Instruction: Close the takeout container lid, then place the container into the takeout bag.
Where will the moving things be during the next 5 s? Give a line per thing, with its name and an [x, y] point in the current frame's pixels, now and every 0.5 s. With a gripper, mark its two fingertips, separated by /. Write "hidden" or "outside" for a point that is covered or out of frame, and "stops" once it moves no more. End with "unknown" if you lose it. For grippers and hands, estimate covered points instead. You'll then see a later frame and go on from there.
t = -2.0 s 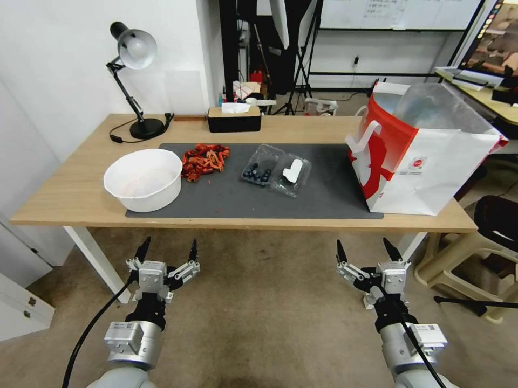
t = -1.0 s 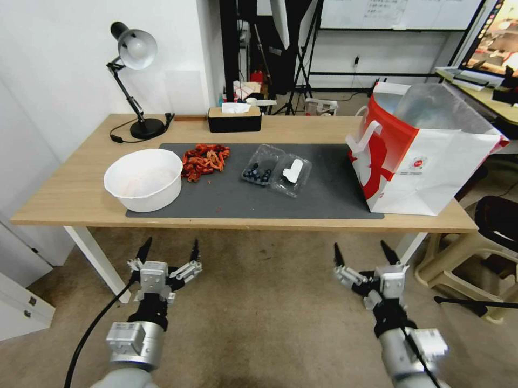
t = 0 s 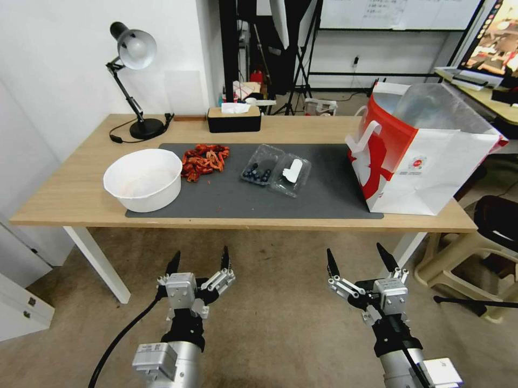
robot's left gripper: [180, 252]/[225, 246] [181, 232]/[224, 230] [194, 205]/[232, 207] [214, 176]/[248, 182] [231, 161]/[261, 162] [232, 160]/[261, 160] [231, 166]/[259, 167] [231, 170]/[259, 172] [226, 171]/[254, 172] [222, 172]/[250, 172] [217, 174]/[246, 174]
robot's right gripper: [376, 245]/[328, 251] [367, 243]/[321, 251] [362, 243]/[316, 254] [360, 250]/[315, 259] [361, 252]/[316, 261] [361, 255]/[317, 264] [357, 258]/[313, 267] [355, 259]/[312, 269] [352, 261]/[310, 271] stops

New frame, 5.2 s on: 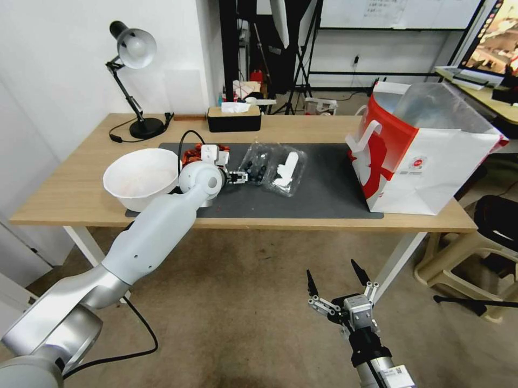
clear plastic clamshell container of blueberries: [272, 168] [267, 167] [264, 167] stops
robot's left gripper: [216, 176]/[245, 176] [215, 178]/[244, 177] [214, 180]/[243, 178] [213, 181]/[242, 179] [212, 182]/[241, 179] [209, 175]/[239, 172] [198, 166]/[231, 167] [187, 198]/[224, 202] [170, 232]/[209, 235] [174, 245]/[213, 247] [173, 245]/[212, 247]
robot's right gripper: [350, 261]/[308, 272] [348, 262]/[306, 272] [347, 261]/[305, 272] [347, 261]/[305, 272] [346, 261]/[304, 272] [345, 260]/[303, 271] [348, 255]/[305, 266] [361, 246]/[316, 255] [369, 242]/[323, 248] [368, 245]/[322, 251] [366, 245]/[322, 250]

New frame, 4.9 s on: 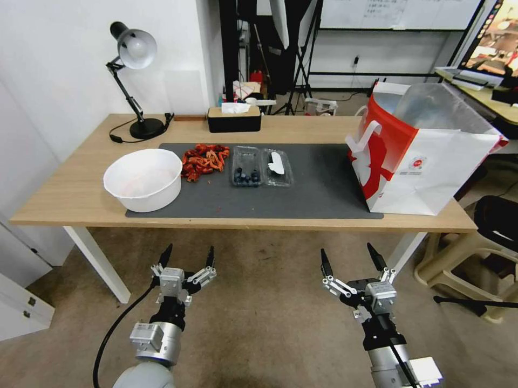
robot's left gripper: [173, 245]/[213, 247] [178, 241]/[216, 244] [170, 243]/[209, 245] [167, 245]/[206, 246] [165, 248]/[203, 249] [164, 249]/[202, 249] [159, 245]/[197, 246] stops
robot's right gripper: [367, 245]/[322, 251] [364, 236]/[324, 237] [328, 219]/[307, 206] [289, 206]/[277, 185] [268, 193]/[257, 168] [268, 185]/[259, 159] [271, 188]/[262, 161] [269, 188]/[260, 161] [269, 185]/[260, 159] [269, 186]/[260, 159] [275, 179]/[266, 153]

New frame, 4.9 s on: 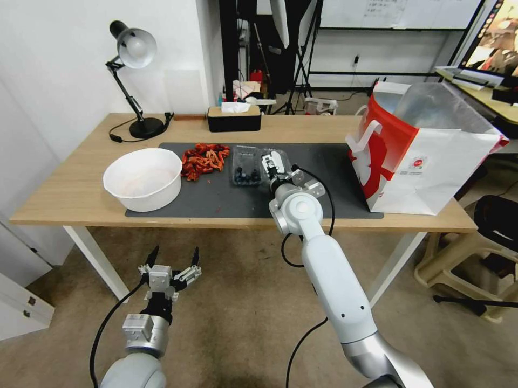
clear plastic clamshell container of blueberries: [262, 167] [262, 164] [259, 162] [253, 161] [248, 163] stops
robot's left gripper: [160, 247]/[198, 247] [158, 247]/[197, 248] [156, 247]/[194, 247] [156, 247]/[195, 246] [157, 248]/[195, 248] [159, 250]/[197, 250] [158, 248]/[196, 248] [158, 242]/[196, 241] [162, 224]/[199, 223] [186, 198]/[217, 193] [188, 164]/[212, 150]
robot's right gripper: [273, 181]/[264, 155] [285, 170]/[272, 146] [287, 160]/[269, 140] [271, 154]/[250, 140] [252, 164]/[234, 149] [248, 168]/[233, 147] [246, 166]/[233, 145] [245, 163]/[239, 153] [243, 167]/[243, 166] [246, 169]/[246, 169] [245, 171]/[245, 171]

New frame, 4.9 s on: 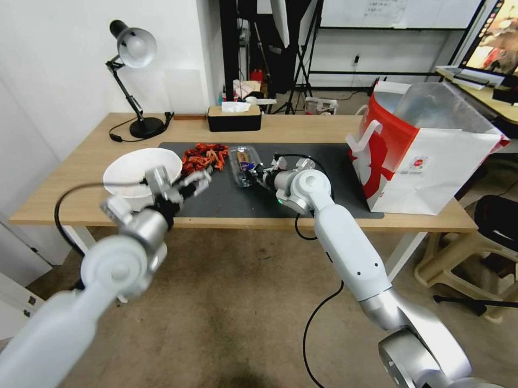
robot's left gripper: [189, 169]/[215, 156] [199, 152]/[219, 135] [216, 152]/[235, 134] [221, 156]/[240, 140] [223, 163]/[244, 148] [224, 163]/[244, 149] [229, 167]/[250, 153] [233, 168]/[254, 153] [238, 169]/[256, 157] [244, 167]/[251, 163] [247, 164]/[247, 164]

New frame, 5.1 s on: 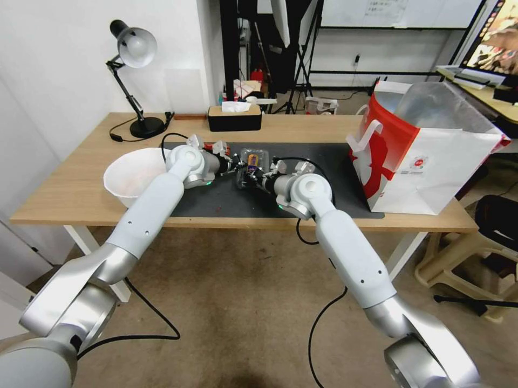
clear plastic clamshell container of blueberries: [253, 168] [254, 167] [253, 169] [247, 171] [251, 167] [269, 142] [317, 113] [340, 78] [366, 71] [394, 72] [422, 74]
robot's left gripper: [247, 164]/[247, 164] [247, 164]/[247, 163] [247, 164]/[247, 164] [239, 167]/[240, 166] [243, 161]/[243, 160] [261, 135]/[261, 135] [306, 103]/[306, 103] [335, 63]/[335, 63] [363, 44]/[363, 44] [414, 42]/[414, 42] [421, 59]/[421, 59]
robot's right gripper: [247, 176]/[247, 176] [263, 176]/[263, 176] [320, 171]/[308, 172] [345, 214]/[313, 219] [342, 237]/[307, 241] [340, 239]/[304, 244] [340, 246]/[304, 250] stops

